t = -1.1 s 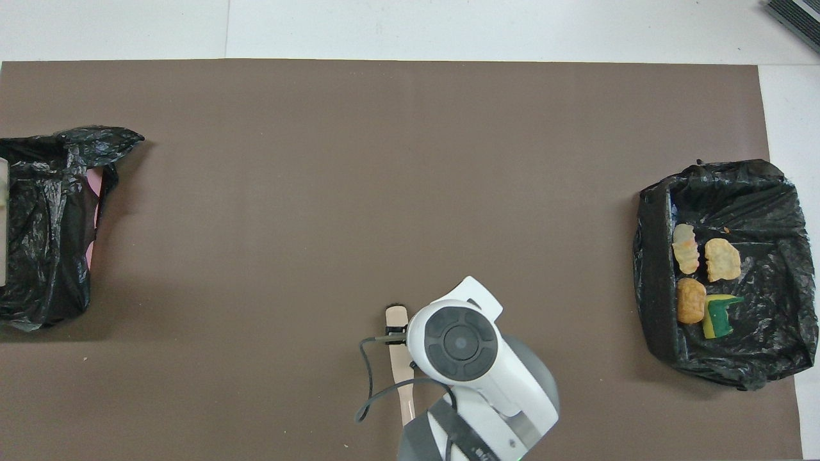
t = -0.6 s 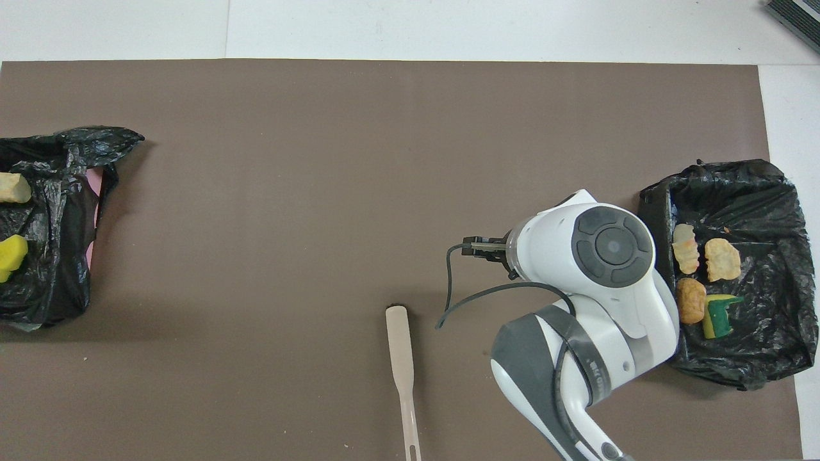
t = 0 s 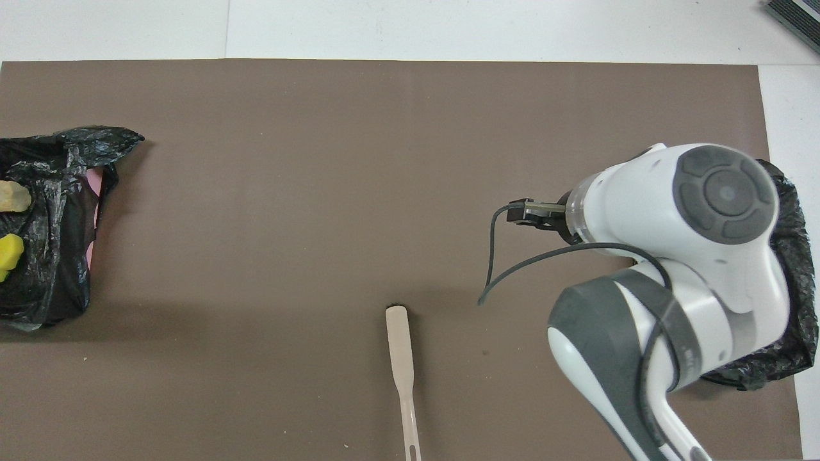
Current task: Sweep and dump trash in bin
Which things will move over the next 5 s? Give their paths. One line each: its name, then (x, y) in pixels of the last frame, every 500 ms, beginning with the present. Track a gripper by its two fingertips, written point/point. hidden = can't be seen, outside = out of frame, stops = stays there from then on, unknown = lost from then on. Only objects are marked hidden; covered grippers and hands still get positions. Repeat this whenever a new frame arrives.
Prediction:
pale pink dustpan: hidden hidden (67, 179) (158, 175) (269, 182) (366, 196) (383, 195) (402, 199) stops
robot's left gripper: outside outside (8, 241)/outside (150, 239)/(129, 235) (257, 250)/(237, 247) (361, 252)/(344, 251) (399, 249)/(383, 249) (406, 224)/(366, 227) (333, 184)/(282, 187) (243, 171)/(188, 171) (178, 178)/(116, 181)
robot's right gripper: (576, 230)/(518, 220) (713, 203)/(645, 197) outside/(760, 234) outside/(745, 233) outside/(751, 235) outside/(748, 235) outside/(746, 236) outside/(749, 237) outside/(752, 240) outside/(749, 238) outside/(747, 239)

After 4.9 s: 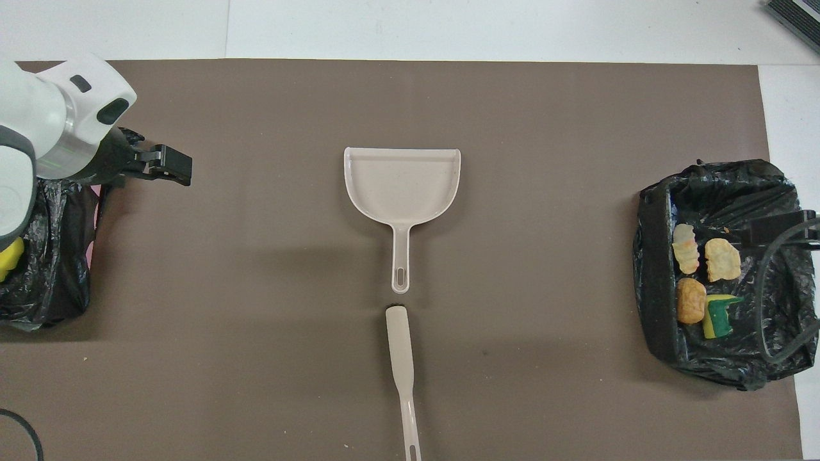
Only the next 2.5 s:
robot's left gripper: (184, 176)/(123, 178) (159, 184)/(92, 186) (104, 198)/(31, 199) (97, 205)/(23, 204) (100, 212)/(26, 211) (103, 219)/(29, 216)

